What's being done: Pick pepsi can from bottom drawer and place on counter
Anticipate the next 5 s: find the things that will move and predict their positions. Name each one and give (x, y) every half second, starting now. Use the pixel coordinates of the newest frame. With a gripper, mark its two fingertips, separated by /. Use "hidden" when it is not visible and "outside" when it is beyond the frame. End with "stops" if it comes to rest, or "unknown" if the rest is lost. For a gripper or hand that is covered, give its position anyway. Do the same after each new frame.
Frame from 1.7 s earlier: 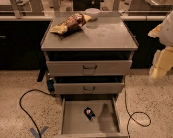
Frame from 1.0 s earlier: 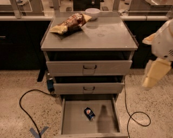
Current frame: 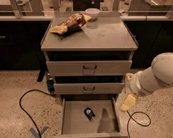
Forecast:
white gripper with yellow fingers: (122, 110)/(127, 75) (116, 112)/(122, 79) (112, 114)/(119, 83) (104, 120)/(114, 93) (99, 123)/(111, 100) (97, 124)/(109, 102) (94, 124)/(105, 104) (88, 126)/(99, 106) (85, 126)/(97, 108) (85, 125)/(97, 109) (85, 124)/(97, 110)

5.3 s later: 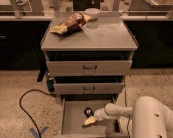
blue pepsi can: (90, 114) (90, 114) (90, 114) (90, 114) (87, 116) (82, 121) (82, 121) (80, 122) (78, 124) (75, 126) (76, 126)
white gripper with yellow fingers: (84, 124)/(96, 111) (82, 124)/(94, 111) (78, 124)/(90, 110) (78, 124)/(90, 110) (79, 123)/(89, 111) (80, 122)/(87, 113) (81, 122)/(88, 113) (75, 129)/(82, 117) (69, 136)/(77, 120) (66, 137)/(74, 122) (65, 137)/(74, 122)

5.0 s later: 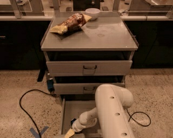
white gripper with yellow fingers: (65, 137)/(74, 122) (66, 134)/(76, 120) (66, 130)/(77, 118) (66, 130)/(78, 118) (64, 128)/(78, 116) (61, 128)/(76, 117) (58, 131)/(74, 119) (59, 132)/(75, 120) (59, 133)/(76, 121) (62, 128)/(77, 118) (64, 127)/(77, 117)

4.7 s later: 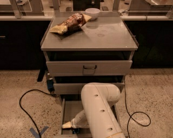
blue pepsi can: (76, 126) (77, 126) (76, 126) (76, 126) (74, 125) (71, 125) (74, 121) (83, 114) (90, 102) (93, 94) (94, 88)
white gripper with yellow fingers: (62, 127)/(77, 117) (64, 127)/(77, 117) (67, 127)/(77, 119) (70, 127)/(75, 121) (69, 126)/(73, 121) (67, 124)/(71, 120) (70, 120)/(75, 117) (79, 113)/(84, 111) (86, 102)/(90, 99) (88, 94)/(93, 91) (90, 89)/(95, 86)

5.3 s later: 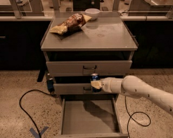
blue pepsi can: (96, 83) (101, 66) (103, 56) (105, 45) (108, 26) (107, 16) (99, 16) (91, 25) (88, 30) stops
white gripper with yellow fingers: (91, 83)/(96, 80) (96, 66)/(101, 63) (98, 56)/(103, 53) (99, 46)/(105, 42) (103, 26)/(108, 23) (102, 16)/(107, 13) (94, 16)/(100, 13) (87, 25)/(92, 22) (85, 30)/(90, 27) (85, 30)/(90, 27) (83, 32)/(91, 27)

